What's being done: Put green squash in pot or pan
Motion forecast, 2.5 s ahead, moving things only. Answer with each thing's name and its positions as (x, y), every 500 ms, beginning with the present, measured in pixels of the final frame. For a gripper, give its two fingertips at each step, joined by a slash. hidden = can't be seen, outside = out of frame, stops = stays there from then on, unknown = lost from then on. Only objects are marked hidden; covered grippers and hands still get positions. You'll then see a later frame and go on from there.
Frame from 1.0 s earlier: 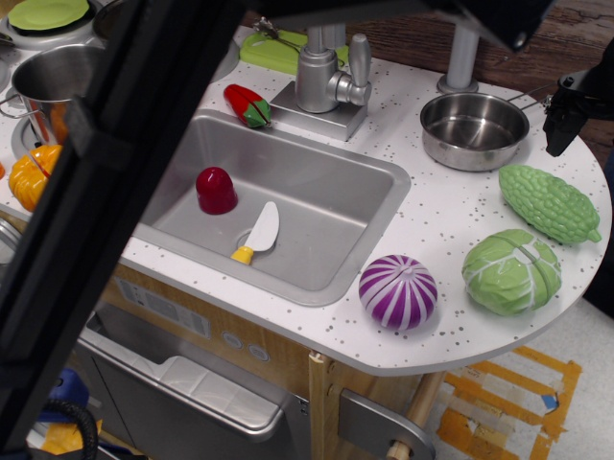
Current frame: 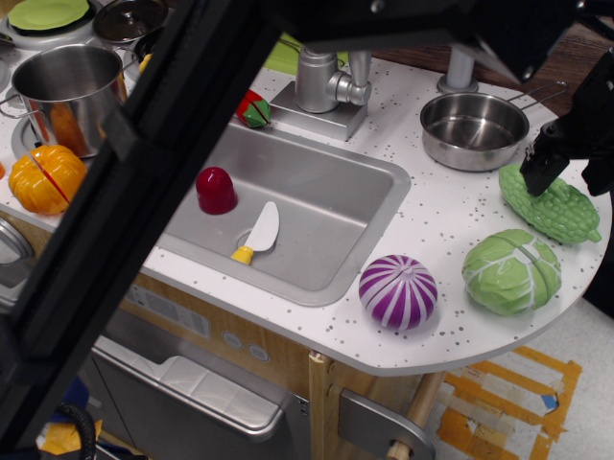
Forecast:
bumpy green squash: (549, 203) (552, 204) (554, 200) (524, 162) (481, 119) (473, 106)
black robot gripper: (533, 194)/(597, 195) (525, 208)/(587, 200) (526, 208)/(586, 198) (496, 166)/(557, 165) (455, 120)/(514, 128) (447, 105)/(503, 114)

